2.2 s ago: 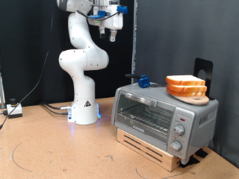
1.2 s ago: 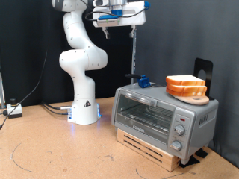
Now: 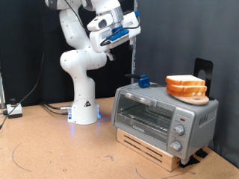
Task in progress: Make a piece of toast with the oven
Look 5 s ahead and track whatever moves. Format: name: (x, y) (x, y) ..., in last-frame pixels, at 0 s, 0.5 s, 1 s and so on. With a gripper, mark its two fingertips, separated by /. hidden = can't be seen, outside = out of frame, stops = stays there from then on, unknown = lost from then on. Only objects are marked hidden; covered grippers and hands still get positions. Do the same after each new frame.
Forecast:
glass oven door with handle: (142, 117) (142, 117) (142, 117) (142, 117) (142, 118) (140, 120) (137, 122) (131, 129) (128, 136) (125, 142) (124, 148)
gripper: (114, 59)/(131, 50) (112, 62)/(126, 52) (110, 68)/(125, 57) (112, 84)/(128, 75) (114, 99)/(129, 90) (116, 103)/(131, 94) (102, 109)/(120, 103) (91, 123)/(111, 118) (85, 136)/(105, 131) (83, 150)/(104, 145) (93, 163)/(115, 157)

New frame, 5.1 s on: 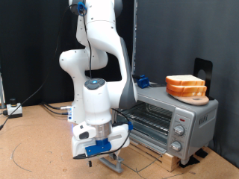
gripper: (92, 164)/(114, 158) (86, 159)/(108, 151) (92, 142)/(109, 129) (92, 123)/(107, 107) (101, 112)/(112, 95) (116, 93)/(114, 76) (119, 84)/(115, 70) (132, 67)/(124, 57) (135, 51)/(125, 44) (133, 42)/(124, 36) (135, 47)/(126, 44)

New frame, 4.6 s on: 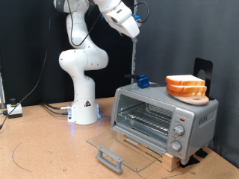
gripper: (134, 41)/(125, 36) (134, 49)/(125, 46) (133, 62)/(127, 58) (135, 66)/(129, 61) (139, 72)/(132, 67) (142, 76)/(134, 71) (145, 78)/(137, 73) (144, 81)/(137, 76) (146, 83)/(138, 77) (151, 84)/(142, 79) (152, 85)/(144, 81)

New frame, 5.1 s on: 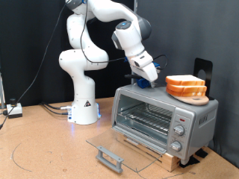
spatula with blue grip block: (145, 81) (145, 81) (145, 81) (145, 81) (145, 82) (145, 80) (144, 77) (140, 72) (129, 72) (115, 73) (113, 74)
gripper: (152, 86)/(144, 81) (149, 85)/(142, 80) (150, 85)/(141, 80) (150, 86)/(142, 81) (148, 86)/(142, 81) (145, 85)/(141, 82) (145, 78)/(142, 75) (143, 74)/(140, 71) (129, 74)/(128, 71) (111, 75)/(110, 72) (111, 77)/(110, 74)

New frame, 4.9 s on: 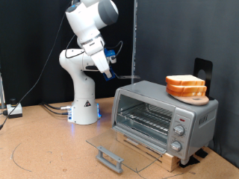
spatula with blue grip block: (111, 73) (122, 76) (131, 76) (137, 76) (140, 75) (142, 73) (145, 73) (148, 75) (152, 76) (156, 74) (161, 72)
bread slice: (185, 80) (185, 80) (185, 80) (186, 80) (188, 80) (189, 79) (191, 80) (194, 81) (196, 81) (200, 78) (204, 76)
bread slice: (186, 87) (186, 87) (186, 87) (186, 87) (186, 87) (186, 87) (187, 87) (187, 87) (188, 87) (190, 87) (192, 87)
gripper: (110, 76)/(109, 73) (121, 78)/(119, 75) (131, 79)/(129, 76) (136, 78)/(135, 76) (139, 78)/(136, 75) (141, 75)/(139, 73) (142, 76)/(140, 74) (148, 77)/(145, 76) (150, 79)/(147, 77) (154, 77)/(152, 76) (160, 74)/(157, 74)

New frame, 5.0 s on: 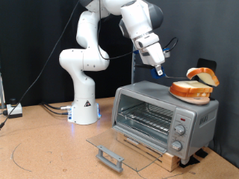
spatula with blue grip block: (161, 72) (163, 72) (165, 71) (164, 72) (160, 73) (157, 74) (156, 74) (155, 73) (146, 71) (135, 69) (124, 68)
bread slice: (204, 76) (202, 74) (201, 71) (194, 73) (190, 76) (187, 79) (185, 80) stops
gripper: (160, 74)/(157, 74) (167, 68)/(164, 68) (172, 67)/(169, 66) (161, 75)/(158, 73) (157, 74)/(155, 73) (155, 76)/(153, 74) (156, 77)/(152, 74) (155, 75)/(151, 73) (150, 68)/(146, 66) (134, 67)/(132, 65) (123, 69)/(122, 67)

